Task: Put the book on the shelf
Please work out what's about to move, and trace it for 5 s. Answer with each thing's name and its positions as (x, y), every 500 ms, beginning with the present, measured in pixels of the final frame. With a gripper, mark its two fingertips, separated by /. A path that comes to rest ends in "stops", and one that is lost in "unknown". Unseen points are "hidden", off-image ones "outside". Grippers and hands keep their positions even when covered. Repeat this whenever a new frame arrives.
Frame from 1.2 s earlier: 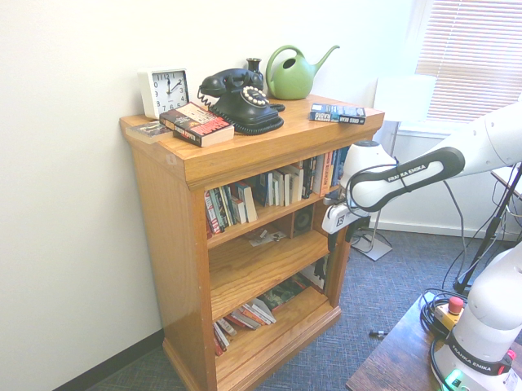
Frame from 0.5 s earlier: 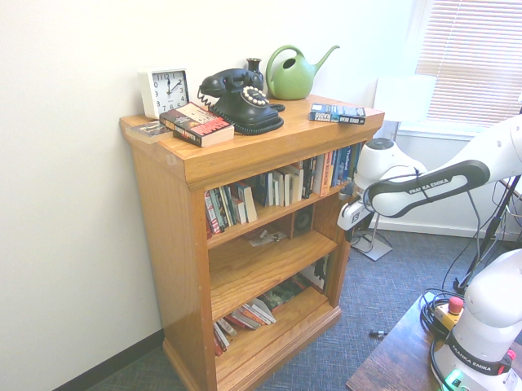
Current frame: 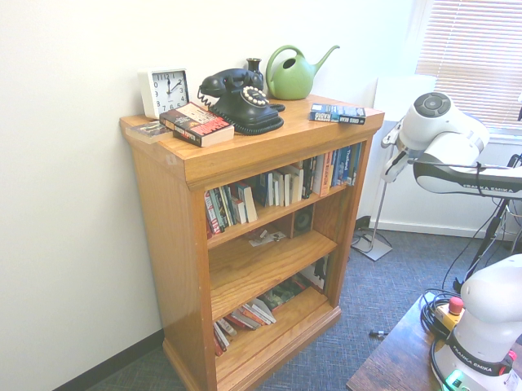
blue paperback book: (337, 113) (337, 113) (337, 113) (337, 113) (337, 113) (337, 113) (337, 113) (341, 111) (361, 120) (367, 171) (336, 201)
gripper: (407, 156)/(390, 174) (394, 116)/(381, 139) (378, 106)/(366, 130) (364, 101)/(354, 125) (357, 99)/(348, 123) (358, 101)/(351, 121) (357, 107)/(353, 118) (357, 110)/(355, 114) (385, 124)/(382, 129) (395, 184)/(393, 188) (360, 200)/(357, 204)

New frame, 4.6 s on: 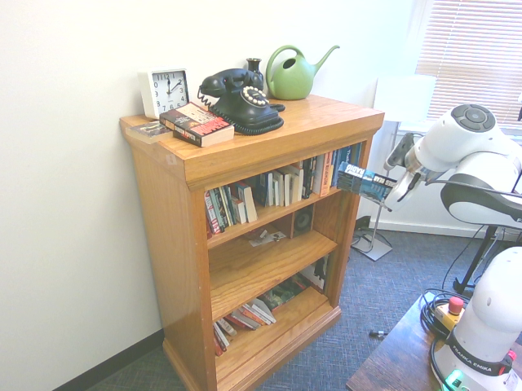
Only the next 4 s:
blue paperback book: (366, 182) (329, 206) (310, 205) (291, 203) (272, 202) (259, 200) (262, 203) (264, 205) (266, 206)
gripper: (391, 191)/(388, 195) (351, 202)/(349, 206) (321, 195)/(318, 199) (297, 198)/(295, 202) (280, 198)/(278, 202) (264, 196)/(262, 200) (264, 198)/(262, 202) (271, 191)/(263, 205) (294, 201)/(283, 220)

